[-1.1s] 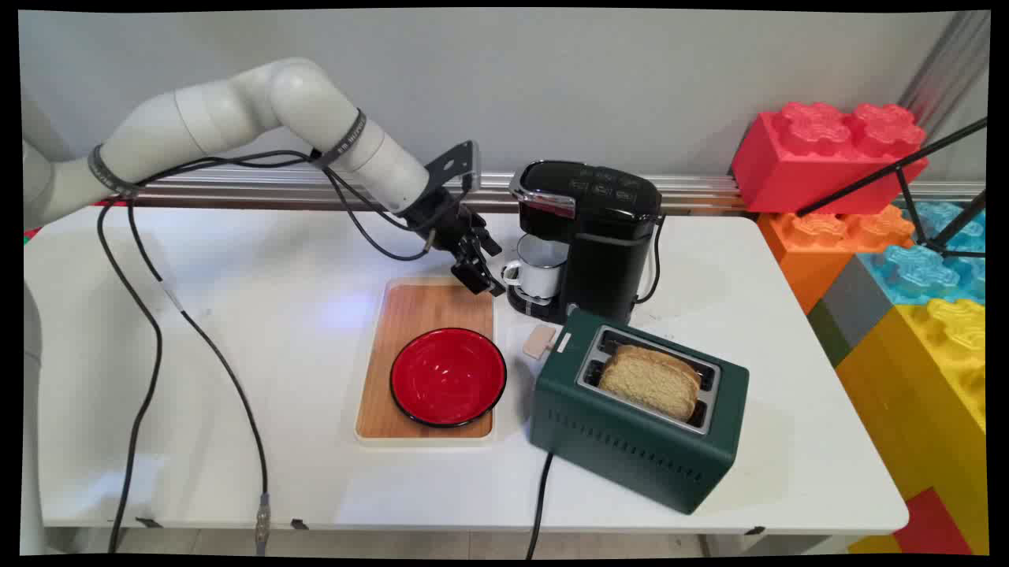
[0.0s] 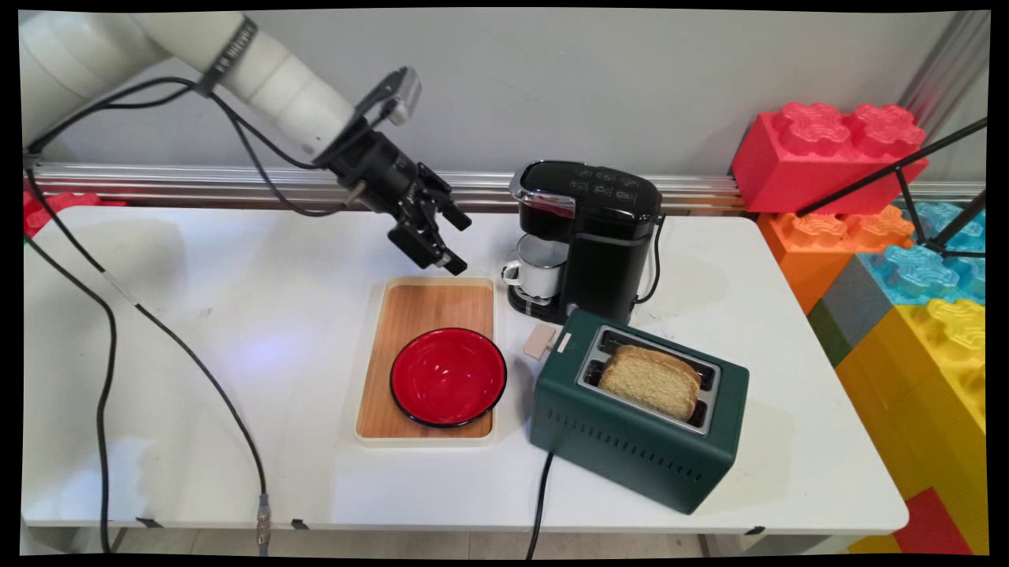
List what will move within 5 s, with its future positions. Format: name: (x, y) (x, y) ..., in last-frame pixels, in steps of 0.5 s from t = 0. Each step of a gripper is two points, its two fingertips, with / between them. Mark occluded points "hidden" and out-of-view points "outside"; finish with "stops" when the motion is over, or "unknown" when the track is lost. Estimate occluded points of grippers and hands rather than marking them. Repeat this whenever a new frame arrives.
black robot gripper: (462, 269)/(467, 225) (450, 285)/(472, 233) (445, 302)/(481, 246) (468, 294)/(480, 278) (487, 296)/(493, 289) (505, 311)/(512, 303) (520, 327)/(526, 319) (532, 334)/(538, 327) (538, 340)/(544, 332) (537, 347)/(544, 339) (536, 353)/(542, 346)

